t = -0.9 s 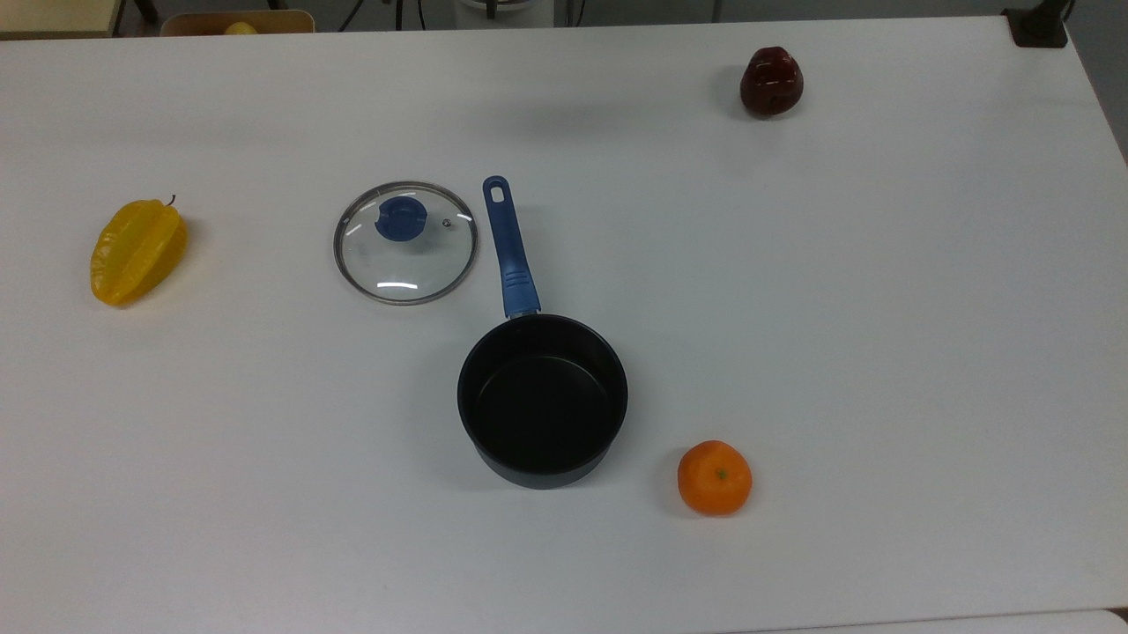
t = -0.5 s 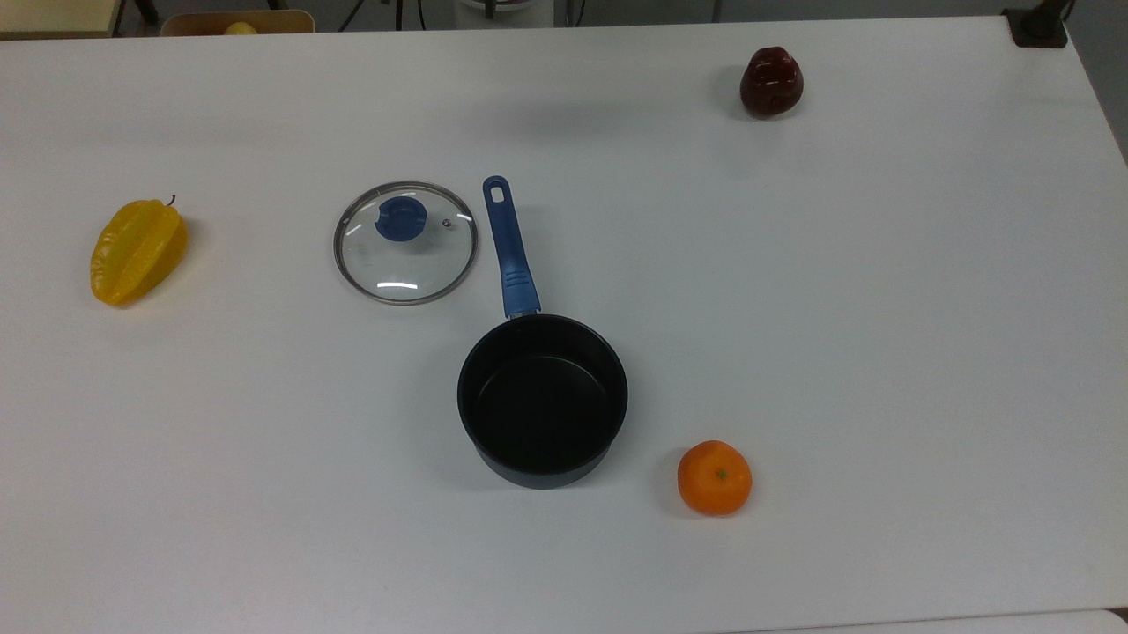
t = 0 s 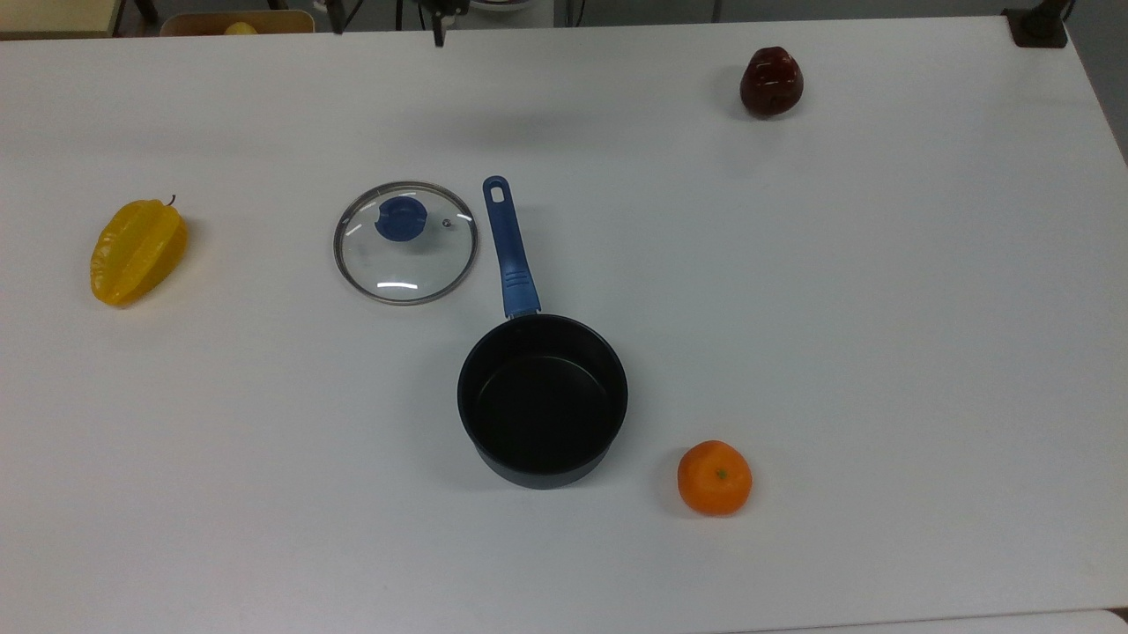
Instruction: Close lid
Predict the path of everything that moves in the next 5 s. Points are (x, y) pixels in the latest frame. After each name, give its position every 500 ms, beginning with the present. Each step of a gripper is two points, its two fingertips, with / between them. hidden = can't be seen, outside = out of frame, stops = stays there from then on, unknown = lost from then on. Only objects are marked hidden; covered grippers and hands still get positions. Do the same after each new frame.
glass lid with blue knob: (405, 243) (405, 243) (405, 243) (402, 243) (391, 243) (364, 231) (403, 231) (495, 314) (537, 367) (538, 383) (539, 386)
gripper: (344, 29)/(436, 40) (344, 117)/(423, 126) (360, 195)/(433, 202) (370, 220)/(428, 225) (368, 225)/(416, 229) (321, 202)/(374, 211) (367, 188)/(431, 194) (481, 265)/(543, 263) (506, 347)/(565, 344) (507, 357)/(564, 353) (507, 358)/(565, 354)

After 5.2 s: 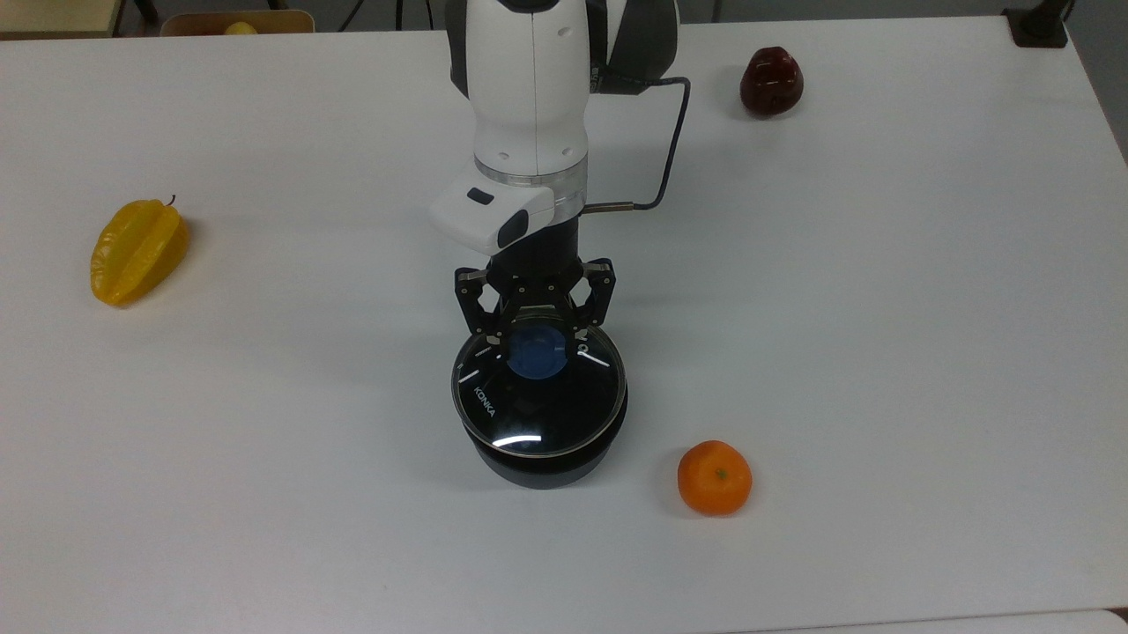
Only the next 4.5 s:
gripper: (508, 358)/(565, 354) (511, 374)/(568, 370) (512, 375)/(570, 371) (510, 362)/(568, 358) (513, 362)/(571, 358) (514, 363)/(570, 359) (508, 364)/(576, 359) (495, 348)/(587, 342) (445, 144)/(540, 144) (359, 17)/(455, 23)

